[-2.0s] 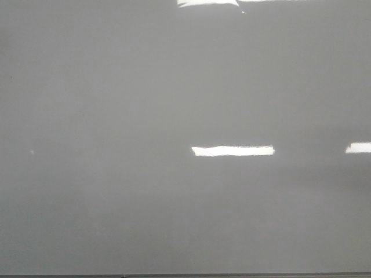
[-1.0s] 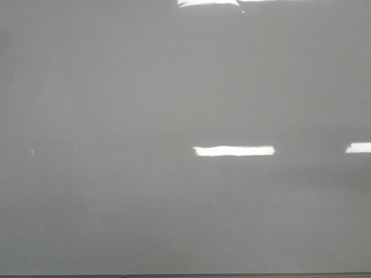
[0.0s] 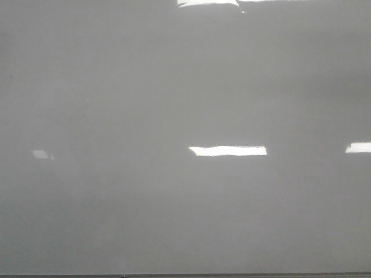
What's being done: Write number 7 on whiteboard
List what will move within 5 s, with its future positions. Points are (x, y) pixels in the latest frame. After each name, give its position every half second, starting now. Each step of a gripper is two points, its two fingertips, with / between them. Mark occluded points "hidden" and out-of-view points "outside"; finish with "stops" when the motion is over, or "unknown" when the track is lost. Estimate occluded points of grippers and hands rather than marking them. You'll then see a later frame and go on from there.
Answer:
whiteboard marker with red magnet: hidden hidden hidden hidden hidden hidden hidden (42, 47) (139, 81) (205, 105) (212, 108)
left gripper: outside outside outside outside outside outside outside (37, 87)/(45, 76) (115, 136)/(128, 123) (173, 168)/(189, 155) (181, 172)/(199, 158)
right gripper: outside outside outside outside outside outside outside outside (310, 103)/(292, 65) (269, 101)/(256, 66) (251, 94)/(239, 69)

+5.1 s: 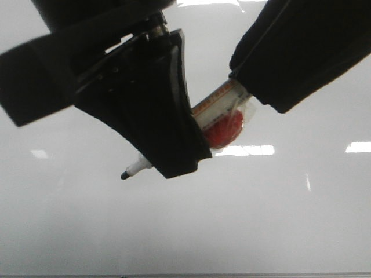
whiteboard marker with red magnet: (212, 108) (267, 90) (349, 30) (256, 10) (253, 33) (267, 64) (255, 59) (263, 40) (263, 39) (258, 39) (165, 36)
left gripper: (182, 172)/(199, 158) (133, 116)/(149, 102) outside outside outside outside outside (112, 51)/(93, 44) (225, 146)/(240, 120) (220, 130)/(233, 107) (135, 101)/(145, 83)
right gripper: (250, 93)/(238, 69) (275, 90)/(264, 68) outside (276, 10)/(270, 2) (268, 31)/(263, 22) (283, 59)/(277, 50) (278, 52)/(270, 41) (321, 25)/(301, 7) (323, 24)/(302, 7) (334, 31)/(308, 16) (341, 35)/(312, 21)

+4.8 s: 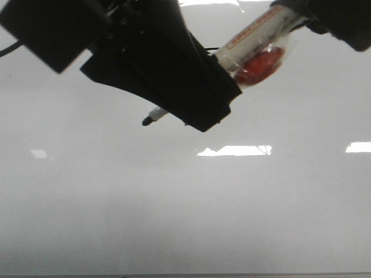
whiteboard marker with red magnet: (255, 39) (28, 31) hidden hidden hidden hidden hidden hidden hidden hidden hidden
left gripper: (217, 120)/(228, 100) (12, 71)/(19, 58) outside outside outside outside outside outside outside outside outside

